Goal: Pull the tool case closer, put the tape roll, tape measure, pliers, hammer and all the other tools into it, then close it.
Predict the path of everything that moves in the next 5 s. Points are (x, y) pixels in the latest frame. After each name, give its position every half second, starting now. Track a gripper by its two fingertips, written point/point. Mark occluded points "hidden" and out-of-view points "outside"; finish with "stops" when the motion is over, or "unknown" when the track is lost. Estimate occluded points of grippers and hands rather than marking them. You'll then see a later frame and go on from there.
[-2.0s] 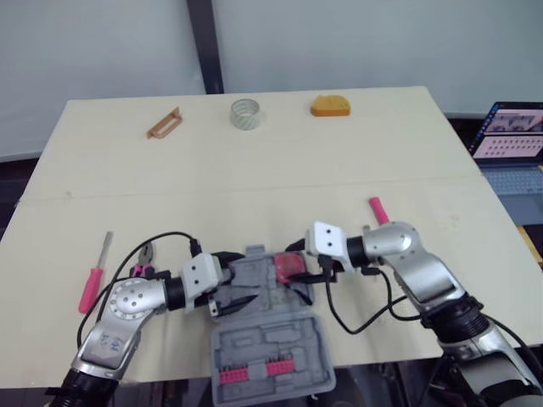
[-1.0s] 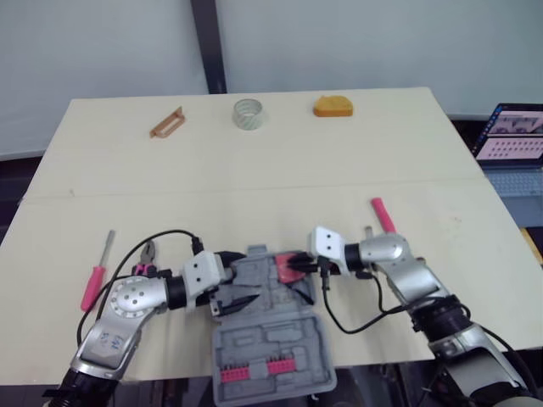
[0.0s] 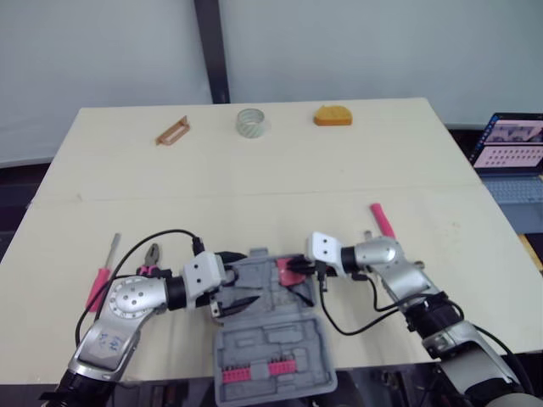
pink and black pliers: (145, 279) (146, 278) (148, 277) (148, 277) (145, 279) (145, 279) (146, 278) (148, 276) (147, 275) (151, 273) (180, 241)
left gripper: (248, 256)/(260, 296) (217, 252)/(234, 288) (129, 266)/(156, 290) (64, 297)/(98, 314) (55, 308)/(89, 324) (58, 306)/(94, 320) (94, 277)/(131, 286) (133, 267)/(169, 266) (133, 274)/(170, 274) (139, 272)/(170, 273) (179, 236)/(194, 250)
right gripper: (286, 264)/(287, 268) (322, 271)/(323, 274) (406, 277)/(405, 281) (458, 286)/(447, 295) (465, 280)/(440, 296) (440, 267)/(420, 287) (378, 241)/(366, 272) (312, 219)/(309, 260) (298, 211)/(299, 255) (298, 210)/(299, 254) (288, 199)/(289, 243)

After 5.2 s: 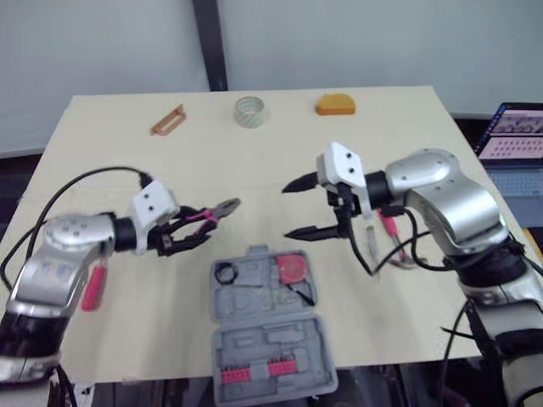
pink and black pliers: (199, 220) (230, 227) (247, 231) (247, 231) (248, 234) (249, 253) (253, 271) (254, 284) (251, 294) stops
left gripper: (203, 212)/(211, 236) (232, 217)/(237, 243) (248, 221)/(249, 248) (249, 221)/(250, 248) (251, 218)/(253, 257) (205, 233)/(215, 274) (167, 276)/(181, 322) (166, 299)/(174, 350) (168, 302)/(175, 354) (168, 300)/(174, 351) (167, 297)/(174, 346)
right gripper: (282, 191)/(283, 236) (268, 203)/(271, 244) (261, 209)/(266, 248) (262, 223)/(264, 234) (264, 225)/(265, 236) (268, 243)/(270, 253) (271, 259)/(273, 270) (271, 274)/(273, 285) (267, 283)/(268, 294) (264, 285)/(266, 295) (263, 284)/(266, 300)

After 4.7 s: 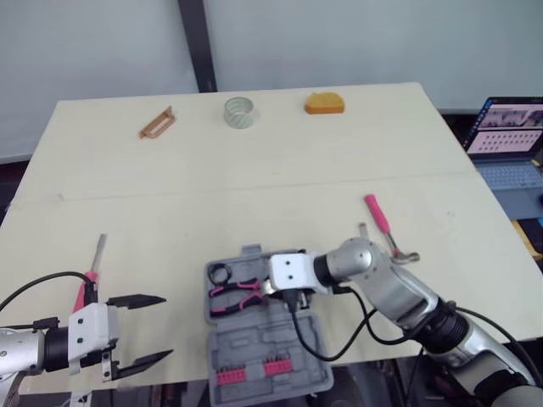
left gripper: (167, 299)/(174, 349) (166, 296)/(174, 344) (169, 292)/(177, 340) (172, 288)/(180, 336) (173, 288)/(181, 335) (172, 288)/(181, 335) (172, 288)/(181, 335) (171, 287)/(182, 332) (170, 278)/(183, 318) (121, 291)/(142, 323) (72, 304)/(101, 328)
right gripper: (264, 285)/(266, 295) (262, 284)/(266, 304) (251, 285)/(253, 298) (239, 285)/(240, 292) (236, 287)/(237, 291) (237, 289)/(238, 293) (238, 291)/(239, 294) (240, 290)/(241, 293) (287, 254)/(283, 287) (339, 260)/(330, 289) (392, 266)/(377, 291)

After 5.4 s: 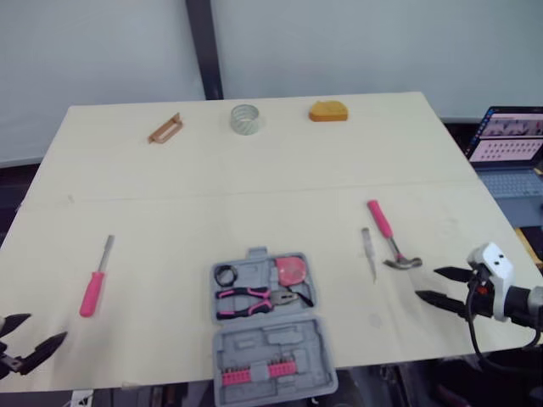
gray tool case: (270, 326) (270, 326) (270, 326) (272, 325) (274, 317) (269, 303) (269, 292) (269, 287) stops
pink and black pliers: (255, 301) (255, 301) (255, 301) (257, 300) (260, 292) (260, 278) (259, 267) (259, 264) stops
pink tape measure: (290, 270) (290, 270) (290, 270) (292, 269) (295, 263) (296, 254) (294, 244) stops
black tape roll: (225, 276) (225, 276) (225, 276) (227, 274) (232, 266) (234, 252) (233, 244) (234, 240) stops
left gripper: (32, 315)/(68, 332) (147, 311)/(161, 331) (197, 326)/(199, 329) (218, 324)/(220, 327) (226, 313)/(228, 315) (224, 295)/(226, 298) (225, 286)/(227, 288) (227, 281)/(228, 284) stops
right gripper: (434, 270)/(415, 293) (363, 282)/(357, 302) (328, 301)/(327, 304) (319, 305)/(319, 308) (314, 303)/(314, 305) (311, 293)/(311, 295) (309, 281)/(309, 283) stops

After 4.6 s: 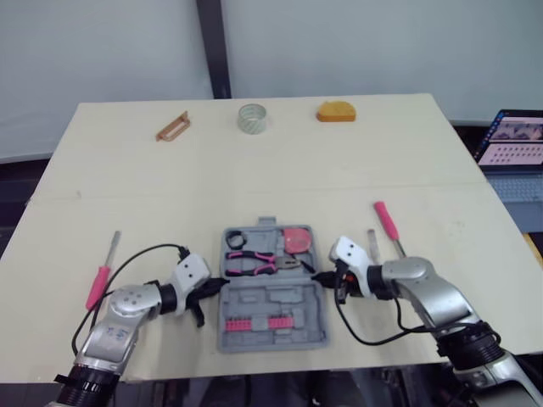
left gripper: (229, 280)/(230, 282) (229, 281)/(230, 283) (228, 281)/(229, 283) (226, 281)/(227, 283) (226, 281)/(227, 283) (227, 281)/(227, 283) (221, 280)/(223, 284) (174, 277)/(184, 285) (43, 270)/(80, 281) (32, 272)/(71, 278) (110, 253)/(140, 272)
right gripper: (311, 276)/(311, 279) (311, 280)/(311, 282) (310, 278)/(310, 281) (309, 276)/(309, 279) (308, 276)/(308, 279) (309, 277)/(309, 280) (312, 275)/(312, 278) (346, 265)/(342, 271) (457, 260)/(436, 277) (466, 251)/(440, 265) (437, 246)/(408, 257)

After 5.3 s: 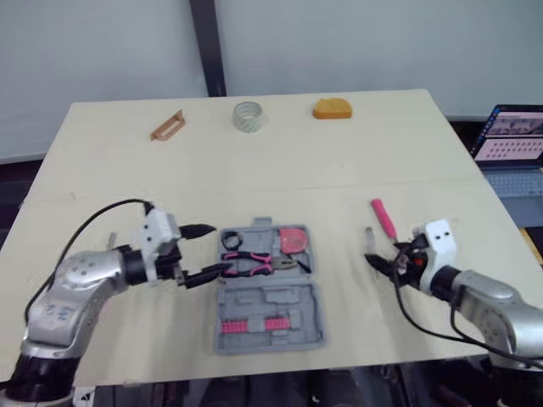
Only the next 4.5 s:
clear tester screwdriver: (372, 254) (372, 254) (372, 254) (370, 253) (369, 253) (365, 252) (363, 247) (299, 250) (273, 276) (257, 291)
left gripper: (217, 228)/(233, 265) (244, 226)/(257, 266) (271, 224)/(281, 268) (275, 221)/(284, 265) (275, 221)/(283, 265) (275, 220)/(283, 265) (265, 233)/(272, 276) (213, 257)/(227, 297) (196, 279)/(210, 321) (186, 292)/(200, 336)
right gripper: (394, 244)/(365, 255) (386, 240)/(363, 252) (378, 235)/(361, 248) (379, 242)/(361, 253) (373, 246)/(359, 254) (368, 248)/(361, 252) (366, 246)/(359, 250) (300, 245)/(298, 254) (275, 269)/(274, 278) (260, 283)/(260, 293)

